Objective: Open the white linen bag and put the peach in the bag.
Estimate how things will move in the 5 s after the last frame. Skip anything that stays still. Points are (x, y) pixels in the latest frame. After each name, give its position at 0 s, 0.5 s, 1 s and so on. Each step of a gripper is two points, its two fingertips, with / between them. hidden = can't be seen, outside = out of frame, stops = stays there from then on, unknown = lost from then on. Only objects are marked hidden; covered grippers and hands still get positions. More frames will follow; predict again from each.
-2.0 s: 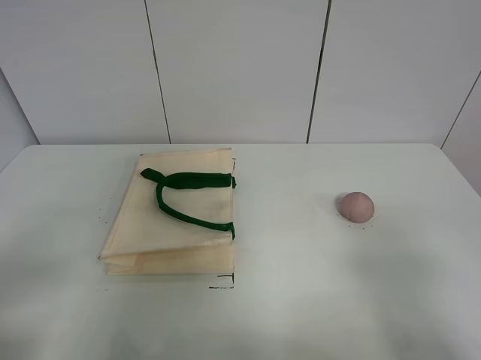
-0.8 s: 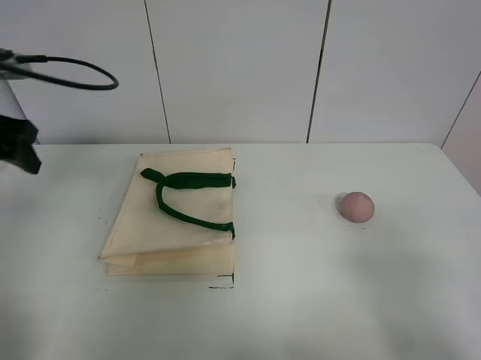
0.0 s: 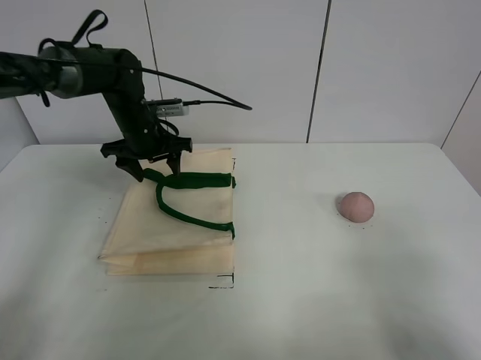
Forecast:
white linen bag with green handles: (176, 213) (175, 212) (174, 210) (172, 209) (173, 199) (173, 186) (174, 184) stops
pink peach: (357, 207) (357, 207) (357, 207) (357, 207) (357, 207) (357, 207) (357, 207) (357, 208) (343, 160) (269, 110) (213, 146)
left gripper: (141, 182)/(177, 176) (147, 174)/(177, 172) (147, 143)/(166, 142) (148, 111)/(156, 112) (141, 82)/(147, 83) (133, 53)/(139, 55) (132, 47)/(137, 49) (132, 47)/(137, 49) (129, 42)/(134, 44) stops
right gripper: outside outside outside outside outside (388, 187)/(447, 183) (372, 196)/(416, 190) (353, 208)/(378, 200) (336, 160)/(357, 152) (262, 109)/(283, 103) (205, 145)/(225, 139)

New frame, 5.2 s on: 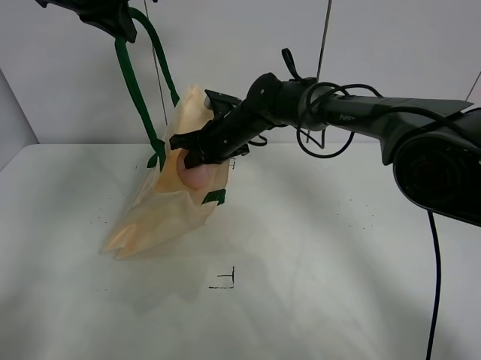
white linen bag with green handles: (175, 182) (177, 182) (180, 183) (180, 183) (180, 183) (180, 183) (180, 184) (182, 192) (183, 203) stops
pink peach: (194, 169) (182, 177) (170, 184) (170, 184) (170, 184) (170, 184) (170, 184) (171, 185) hidden hidden hidden
left gripper: (128, 40)/(133, 42) (128, 40)/(133, 42) (129, 40)/(134, 42) (129, 40)/(134, 42) (129, 40)/(134, 42) (129, 40)/(134, 42) (130, 43)/(136, 44) (148, 78)/(154, 79) (166, 141)/(182, 143) (139, 158)/(168, 158) (95, 160)/(128, 158)
right gripper: (186, 168)/(206, 162) (207, 155)/(248, 149) (292, 141)/(336, 134) (339, 132)/(383, 130) outside outside outside outside outside outside outside

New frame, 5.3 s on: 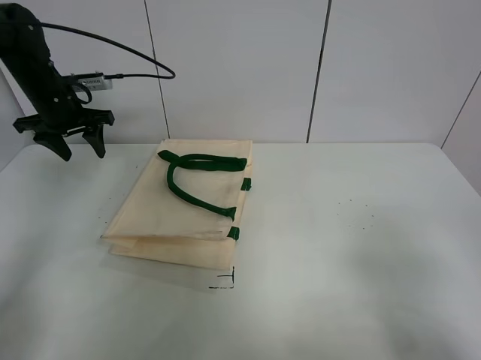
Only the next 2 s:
left gripper: (67, 160)/(101, 157) (3, 194)/(31, 191) outside outside outside

